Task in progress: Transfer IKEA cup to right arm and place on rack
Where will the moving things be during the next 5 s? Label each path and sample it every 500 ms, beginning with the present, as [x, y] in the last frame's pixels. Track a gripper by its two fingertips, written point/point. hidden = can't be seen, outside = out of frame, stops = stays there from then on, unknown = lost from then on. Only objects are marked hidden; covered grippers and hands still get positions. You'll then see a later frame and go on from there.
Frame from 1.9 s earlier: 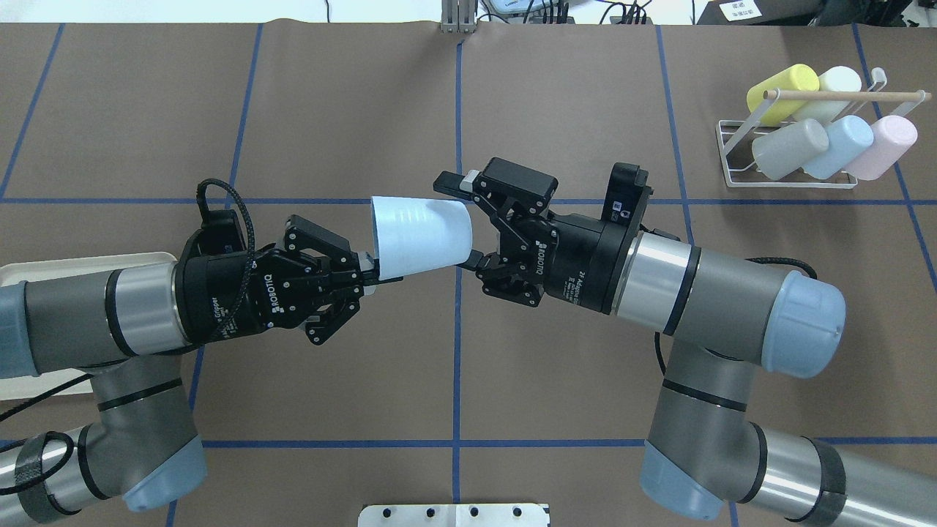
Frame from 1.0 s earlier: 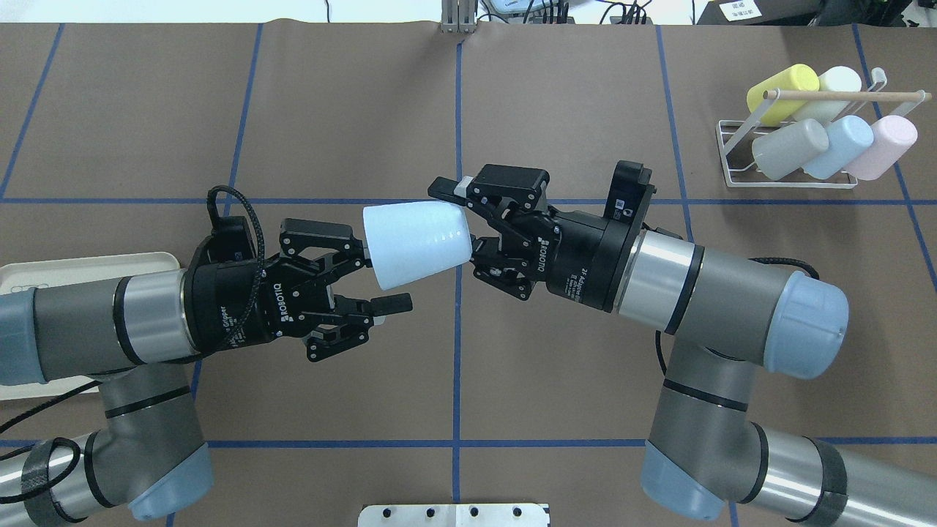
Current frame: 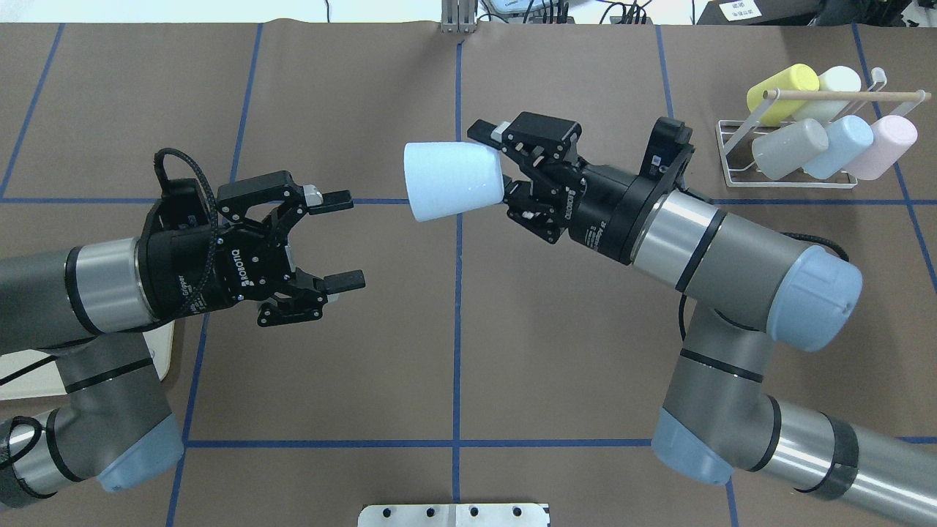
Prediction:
light blue cup: [452, 179] [619, 51] [744, 13] [837, 19] [860, 32] [883, 46] [900, 60] [880, 81] [872, 89] stops
robot's left gripper: [347, 259]/[338, 192] [313, 239]/[323, 192] [286, 218]/[311, 180] [264, 210]/[299, 180] [262, 210]/[297, 181] [261, 210]/[297, 181] [261, 209]/[297, 180] [255, 210]/[290, 181] [183, 197]/[228, 183] [12, 175]/[70, 183] outside
robot's right gripper: [506, 91]/[513, 129] [627, 3]/[649, 30] outside outside [893, 7]/[927, 11] [895, 16]/[930, 20] [894, 26]/[928, 30] [884, 32]/[921, 37] [865, 38]/[910, 44] [895, 29]/[936, 38] outside

